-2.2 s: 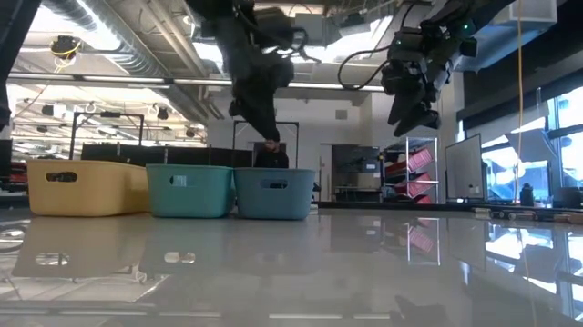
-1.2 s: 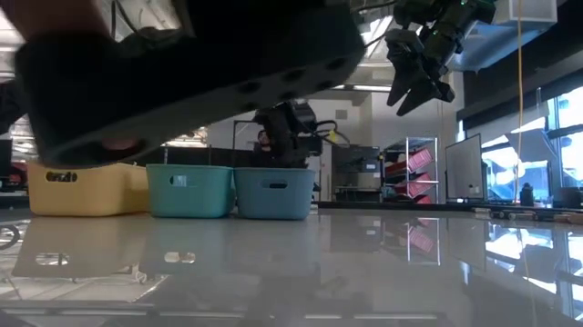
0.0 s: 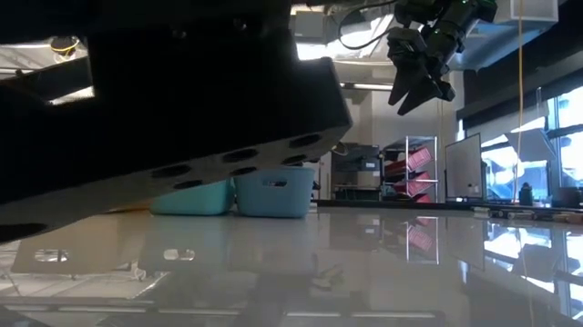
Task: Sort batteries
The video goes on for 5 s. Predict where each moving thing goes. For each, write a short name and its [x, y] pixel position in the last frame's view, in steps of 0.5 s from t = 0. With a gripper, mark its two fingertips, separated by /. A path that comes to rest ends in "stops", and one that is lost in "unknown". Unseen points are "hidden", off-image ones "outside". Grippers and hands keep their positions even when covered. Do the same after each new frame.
dark battery with pale label: hidden hidden [271, 160] [251, 109] hidden hidden hidden hidden hidden hidden hidden
robot's left gripper: [298, 208]/[298, 208] [296, 208]/[297, 208] [269, 170]/[270, 169] [250, 103]/[250, 101] [198, 155]/[199, 153] [197, 193]/[197, 192] [193, 202]/[193, 202] [194, 199]/[193, 196] [229, 137]/[232, 134] [230, 110]/[233, 107] [224, 99]/[227, 96]
robot's right gripper: [390, 107]/[399, 116] [391, 105]/[400, 116] [392, 105]/[400, 115] [383, 105]/[391, 113] [364, 84]/[370, 94] [364, 80]/[370, 92] [365, 83]/[372, 95] [366, 84]/[371, 95] [361, 77]/[366, 87] [397, 101]/[405, 107] [427, 122]/[436, 127]

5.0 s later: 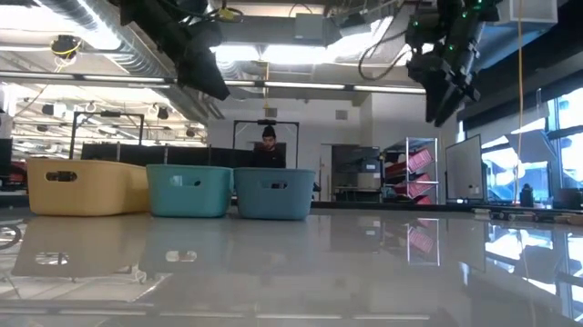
robot's left gripper: [224, 99]/[227, 96] [235, 84]/[237, 79] [241, 75]/[244, 69] stops
robot's right gripper: [427, 122]/[436, 127] [472, 152]/[485, 154] [491, 188]/[501, 189] [488, 199]/[495, 199] [496, 206]/[500, 207] [535, 192]/[537, 196] [544, 191]/[548, 190] [581, 218]/outside [547, 206]/[563, 205] [494, 210]/[505, 209] [489, 212]/[499, 211]

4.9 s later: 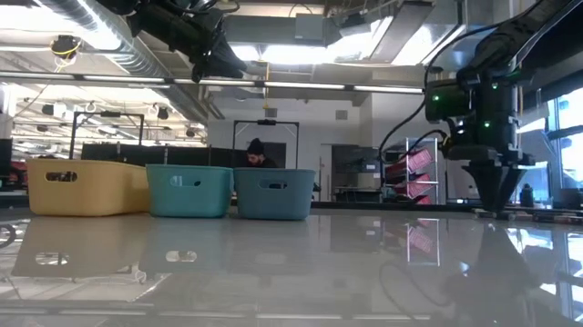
dark cylindrical battery: [490, 214] [484, 213] [481, 213] [481, 213] [481, 213] [481, 213] [476, 213] [366, 134] [283, 103] [266, 80] [264, 84]
robot's left gripper: [242, 77]/[245, 70] [242, 77]/[245, 70] [242, 77]/[245, 70] [241, 78]/[245, 71] [240, 80]/[244, 73] [240, 80]/[244, 72] [241, 79]/[245, 72] [241, 79]/[245, 72] [220, 96]/[222, 86] [251, 71]/[251, 57] [265, 83]/[268, 69]
robot's right gripper: [487, 209]/[497, 208] [499, 224]/[506, 222] [441, 193]/[447, 193] [464, 199]/[469, 197] [478, 202]/[477, 200] [486, 218]/[482, 216] [475, 213]/[474, 213] [367, 138]/[367, 138] [283, 100]/[283, 101] [265, 76]/[265, 78] [265, 81]/[265, 83]

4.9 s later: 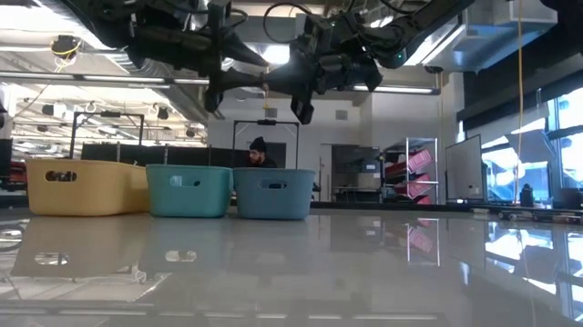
dark cylindrical battery: [264, 84] [262, 85] [262, 86] [263, 87] [263, 87] [264, 87] [230, 102] [173, 126] [138, 140] hidden hidden
robot's left gripper: [265, 82]/[268, 67] [267, 80]/[270, 65] [265, 87]/[268, 73] [265, 84]/[267, 78] [266, 82]/[267, 80] [266, 82]/[267, 80] [264, 84]/[265, 82] [219, 105]/[220, 104] [130, 142]/[132, 141] [106, 154]/[107, 153] [110, 166]/[114, 164]
robot's right gripper: [265, 81]/[265, 82] [264, 84]/[264, 86] [263, 85]/[263, 86] [264, 85]/[264, 87] [264, 85]/[264, 86] [264, 83]/[264, 88] [270, 82]/[270, 97] [286, 95]/[287, 112] [289, 97]/[289, 113] [293, 93]/[292, 110] [296, 93]/[294, 110]

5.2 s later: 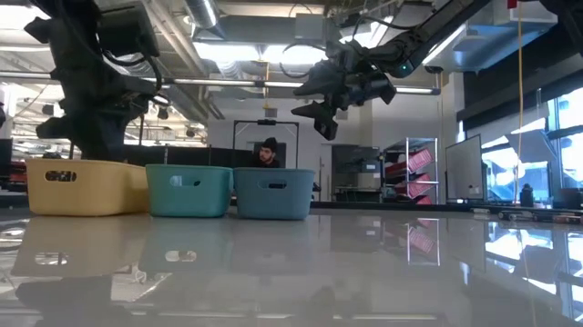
robot's left gripper: [110, 171]/[118, 168] [177, 137]/[187, 129] [214, 112]/[222, 103] stops
robot's right gripper: [296, 93]/[294, 110] [316, 97]/[316, 114] [369, 142]/[376, 147] [442, 186]/[452, 185] [465, 188]/[471, 184] [460, 200]/[468, 198] [460, 200]/[466, 199] [455, 201]/[463, 200] [451, 201]/[473, 195] [439, 200]/[459, 198] [443, 188]/[461, 186]

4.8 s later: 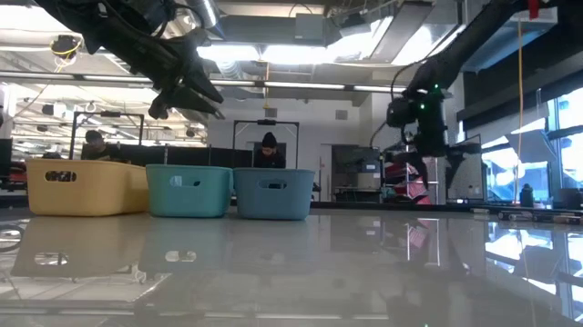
black and copper battery: [516, 216] [516, 216] [516, 216] [516, 216] [516, 216] [516, 216] [516, 216] [516, 216] [514, 216] [475, 213] [360, 148]
robot's left gripper: [215, 112]/[221, 103] [216, 111]/[222, 102] [217, 110]/[222, 101] [215, 112]/[221, 102] [219, 107]/[225, 97] [219, 107]/[225, 97] [219, 107]/[225, 96] [220, 105]/[226, 95] [222, 102]/[228, 92] stops
robot's right gripper: [427, 188]/[447, 186] [451, 184]/[452, 184] [458, 185]/[458, 185] [485, 183]/[485, 183] [518, 200]/[512, 198] [507, 214]/[502, 210] [514, 223]/[509, 219] [510, 223]/[507, 219] [509, 222]/[508, 220] [472, 215]/[472, 214] [350, 131]/[351, 133]

